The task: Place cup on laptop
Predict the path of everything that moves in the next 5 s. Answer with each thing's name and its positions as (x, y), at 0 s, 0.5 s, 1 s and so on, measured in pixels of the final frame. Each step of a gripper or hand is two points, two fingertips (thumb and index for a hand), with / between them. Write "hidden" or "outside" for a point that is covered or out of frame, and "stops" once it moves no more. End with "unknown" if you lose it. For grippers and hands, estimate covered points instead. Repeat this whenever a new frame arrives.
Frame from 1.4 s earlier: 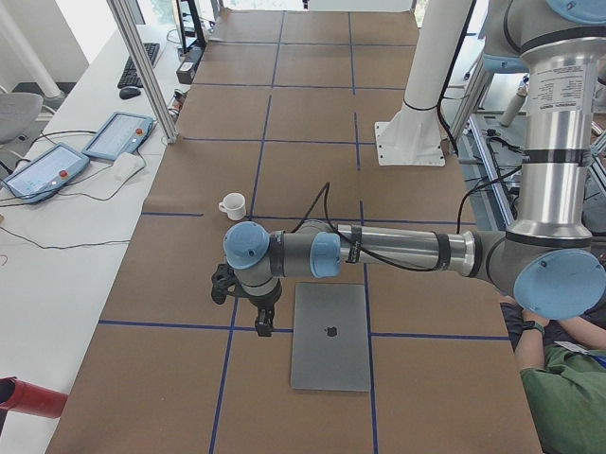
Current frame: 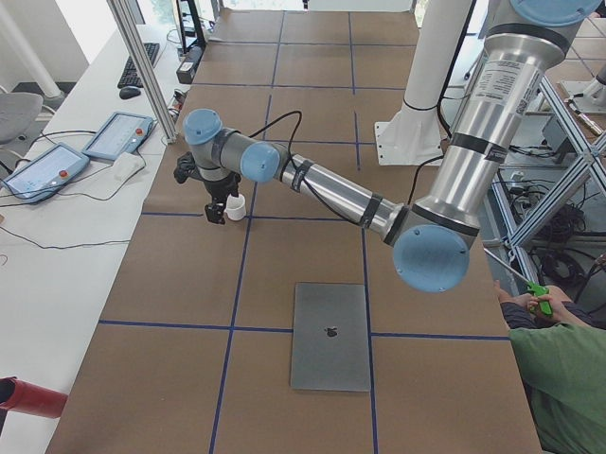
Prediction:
white cup: (233, 206) (233, 206) (233, 206) (233, 206) (233, 206) (233, 206) (234, 206) (234, 206) (223, 202) (232, 207) (269, 238)
robot gripper: (215, 224)/(219, 217) (212, 218)/(215, 211) (209, 212)/(212, 205) (208, 208)/(210, 201) (213, 210)/(216, 203) (216, 210)/(218, 205) (218, 210)/(220, 205) (219, 209)/(220, 206) (207, 204)/(208, 202) (215, 210)/(216, 207) (252, 242)/(253, 239)
person's left hand: (507, 293)/(496, 283) (516, 296)/(511, 291) (526, 298)/(526, 300) (533, 300)/(537, 307) (530, 300)/(534, 307) (525, 301)/(525, 304) (517, 302)/(511, 299) (511, 303)/(501, 294) (529, 293)/(535, 297) (533, 294)/(538, 298) (530, 297)/(527, 296)

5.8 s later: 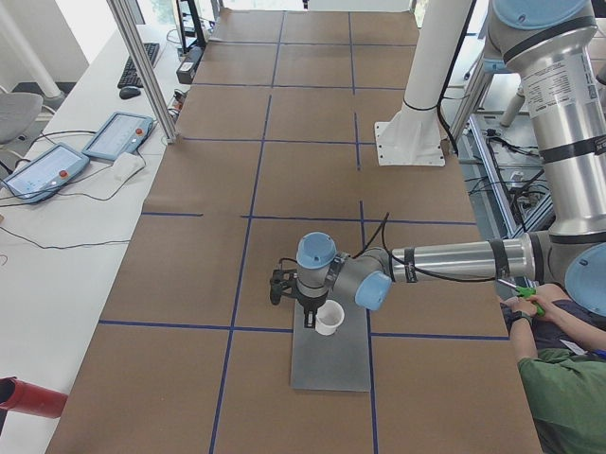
green-handled reacher tool: (517, 288) (517, 288) (517, 288) (516, 288) (515, 288) (514, 288) (512, 289) (509, 290) (505, 291) stops
robot gripper: (310, 327)/(310, 323) (311, 333)/(311, 329) (312, 338)/(312, 334) (311, 340)/(311, 336) (309, 340)/(309, 334) (306, 340)/(307, 332) (290, 333)/(292, 325) (269, 324)/(271, 316) (253, 333)/(256, 324) (257, 337)/(259, 328) (269, 335)/(271, 327)
person's right hand: (526, 298)/(522, 303) (528, 299)/(522, 303) (530, 299)/(522, 303) (530, 300)/(522, 303) (530, 300)/(521, 302) (529, 300)/(520, 302) (529, 302)/(519, 302) (528, 306)/(518, 303) (527, 308)/(517, 304) (526, 307)/(519, 310) (526, 304)/(523, 317)

